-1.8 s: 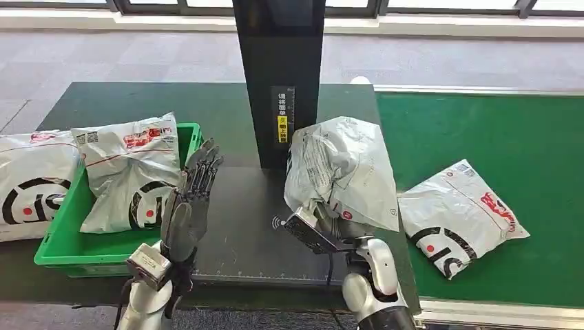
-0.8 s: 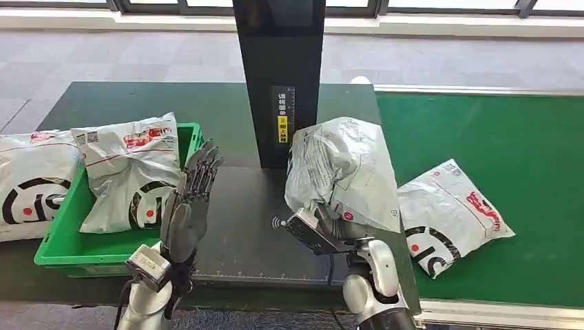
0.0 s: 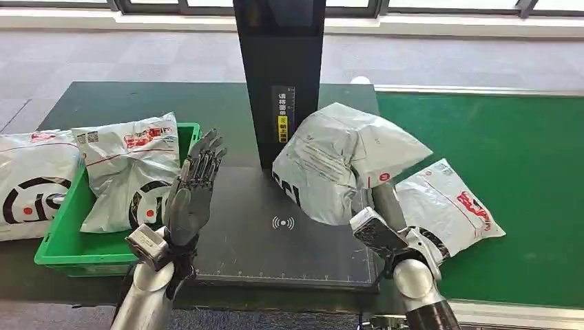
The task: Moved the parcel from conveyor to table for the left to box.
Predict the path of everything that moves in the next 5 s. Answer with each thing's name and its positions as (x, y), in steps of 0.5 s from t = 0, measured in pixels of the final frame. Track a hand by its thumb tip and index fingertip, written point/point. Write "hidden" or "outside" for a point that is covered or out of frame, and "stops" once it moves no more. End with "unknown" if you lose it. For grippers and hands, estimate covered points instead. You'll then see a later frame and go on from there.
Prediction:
crumpled white plastic parcel: (343, 160) (298, 204) (286, 216) (273, 228) (268, 232) (268, 242) (264, 237) (255, 221) (95, 103) (78, 109) (93, 125)
left robot hand: (183, 192)/(221, 140) (185, 194)/(221, 143) (217, 199)/(235, 150) (248, 205)/(248, 157) (281, 237)/(277, 188) (276, 249)/(277, 207) (274, 235)/(267, 201) (256, 216)/(245, 191) (57, 114)/(40, 89) (44, 110)/(25, 88) (70, 118)/(49, 95)
right robot hand: (354, 187)/(367, 162) (326, 196)/(323, 146) (355, 204)/(357, 139) (384, 213)/(391, 133) (389, 222)/(427, 129) (379, 209)/(434, 125) (388, 213)/(449, 132) (389, 220)/(453, 139) (368, 218)/(418, 129) (350, 208)/(391, 121) (339, 207)/(373, 126)

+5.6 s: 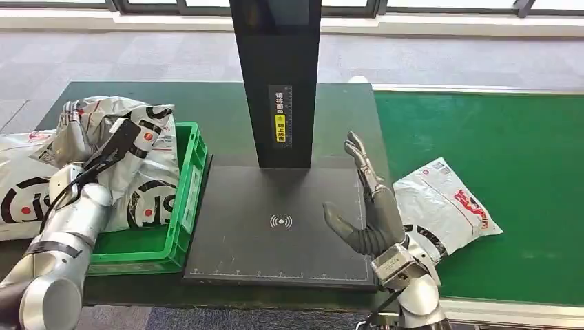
crumpled white plastic parcel: (109, 143) (111, 145) (110, 150) (123, 186) (126, 195) stops
left robot hand: (100, 128)/(78, 103) (105, 131)/(77, 103) (98, 131)/(61, 105) (81, 146)/(35, 120) (58, 160)/(16, 132) (50, 180)/(24, 140) (60, 201)/(52, 145) (61, 205)/(53, 148) (66, 204)/(59, 148) (66, 209)/(59, 152) (65, 214)/(57, 156)
right robot hand: (326, 205)/(350, 132) (330, 188)/(349, 136) (344, 176)/(352, 135) (345, 178)/(364, 133) (355, 176)/(380, 132) (394, 185)/(424, 153) (441, 207)/(473, 193) (440, 214)/(467, 206) (437, 220)/(458, 216) (432, 217)/(448, 212) (435, 211)/(450, 206)

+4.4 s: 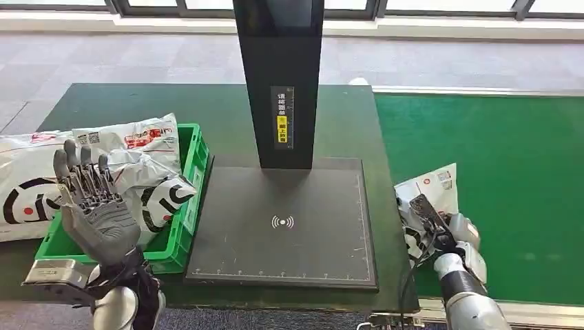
white plastic parcel with logo: (433, 215) (433, 211) (439, 207) (418, 190) (398, 173) (347, 160) (300, 209) (292, 210) (306, 207) (310, 213) (308, 220)
left robot hand: (67, 208)/(59, 151) (65, 214)/(57, 156) (65, 215)/(57, 157) (68, 208)/(63, 150) (72, 201)/(68, 143) (81, 188)/(80, 131) (102, 179)/(102, 124) (108, 176)/(107, 126) (106, 182)/(105, 131) (105, 186)/(104, 134) (166, 199)/(166, 146)
right robot hand: (432, 219)/(448, 213) (432, 211)/(446, 207) (448, 211)/(466, 202) (436, 212)/(465, 196) (424, 213)/(463, 189) (383, 196)/(421, 173) (336, 214)/(350, 195) (329, 213)/(343, 195) (339, 193)/(351, 172) (355, 186)/(360, 161) (388, 192)/(398, 146)

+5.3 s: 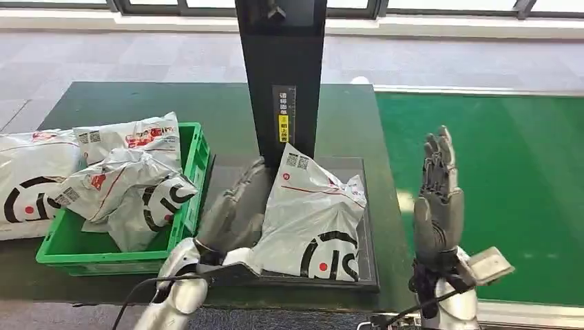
white plastic parcel with logo: (308, 220) (310, 220) (311, 221) (310, 223) (306, 227) (303, 230) (303, 230) (303, 230) (304, 232) (303, 236) (301, 242)
left robot hand: (260, 217)/(263, 160) (277, 229)/(283, 181) (294, 241)/(303, 201) (303, 241)/(309, 209) (299, 222)/(293, 199) (294, 210)/(282, 185) (286, 208)/(278, 165) (295, 228)/(297, 182) (301, 245)/(309, 206) (302, 247)/(306, 214) (300, 248)/(297, 223)
right robot hand: (422, 200)/(444, 128) (415, 195)/(456, 116) (408, 190)/(468, 104) (406, 190)/(478, 101) (409, 198)/(485, 108) (412, 204)/(490, 113) (412, 205)/(489, 112) (409, 205)/(485, 108) (404, 201)/(474, 105) stops

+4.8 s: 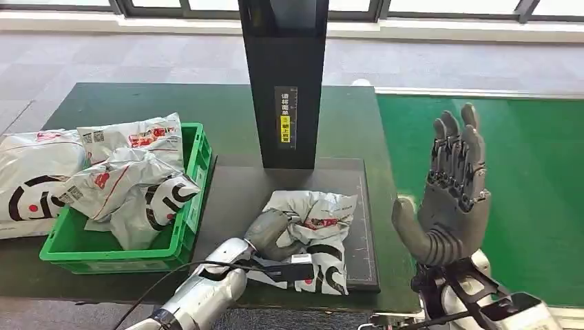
white plastic parcel with logo: (302, 241) (299, 244) (256, 203) (139, 171) (60, 162) (111, 149) (123, 155) stops
left robot hand: (302, 245)/(299, 220) (297, 253)/(293, 228) (251, 220)/(238, 197) (140, 190)/(101, 180) (66, 180)/(12, 180) (108, 160)/(85, 145) (126, 166)/(106, 156) (127, 165)/(107, 152) (132, 165)/(110, 147) (147, 165)/(114, 139) (148, 169)/(112, 141)
right robot hand: (401, 199)/(469, 105) (402, 197)/(473, 104) (404, 196)/(476, 108) (400, 199)/(472, 110) (396, 201)/(466, 110) (391, 204)/(457, 110) (391, 199)/(457, 106) (389, 197)/(455, 105) (388, 197)/(455, 106) (389, 202)/(459, 115) (385, 205)/(453, 116)

